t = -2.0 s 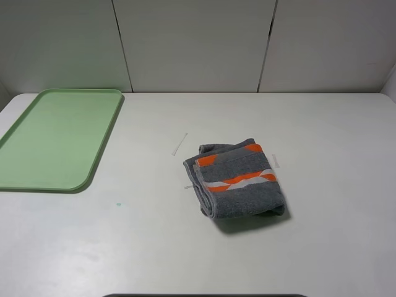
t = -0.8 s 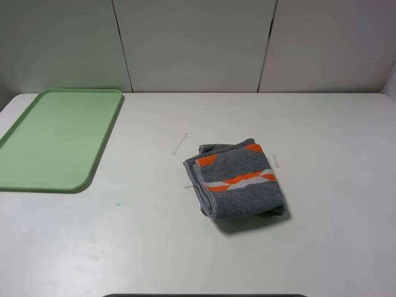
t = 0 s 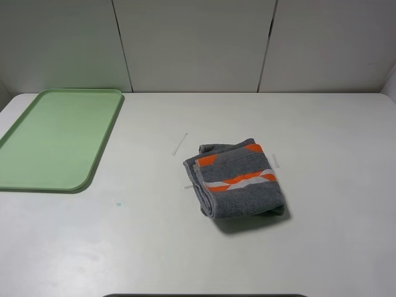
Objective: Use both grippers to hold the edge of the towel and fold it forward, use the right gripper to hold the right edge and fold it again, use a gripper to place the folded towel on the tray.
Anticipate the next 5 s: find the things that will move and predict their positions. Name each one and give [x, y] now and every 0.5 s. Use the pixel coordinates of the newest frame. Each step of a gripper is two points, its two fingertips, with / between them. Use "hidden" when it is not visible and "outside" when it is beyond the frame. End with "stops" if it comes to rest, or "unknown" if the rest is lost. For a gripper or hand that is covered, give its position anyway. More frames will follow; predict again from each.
black robot gripper: outside outside outside [99, 153]/[100, 145] [160, 161]/[155, 155] [204, 160]/[189, 155] [228, 162]/[201, 160] [233, 167]/[202, 166] [235, 171]/[207, 171] [232, 173]/[220, 174] [231, 173]/[221, 174]

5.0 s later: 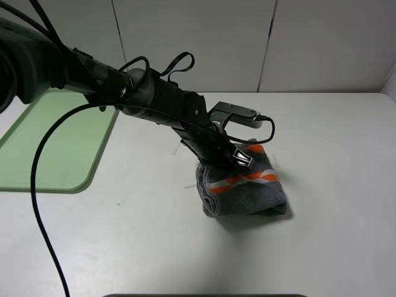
gray towel with orange and white stripes: [240, 180] [201, 166] [154, 147] [112, 138] [77, 134] [54, 135] [50, 137] [47, 139] stops
black robot gripper: [231, 173]/[221, 174] [195, 152]/[184, 153] [149, 130]/[138, 130] [106, 122]/[95, 123] [71, 121]/[60, 121] [48, 122]/[37, 122] [48, 122]/[25, 123] [50, 123]/[15, 123] [49, 119]/[3, 118] [46, 119]/[0, 115] [38, 144]/[0, 139]

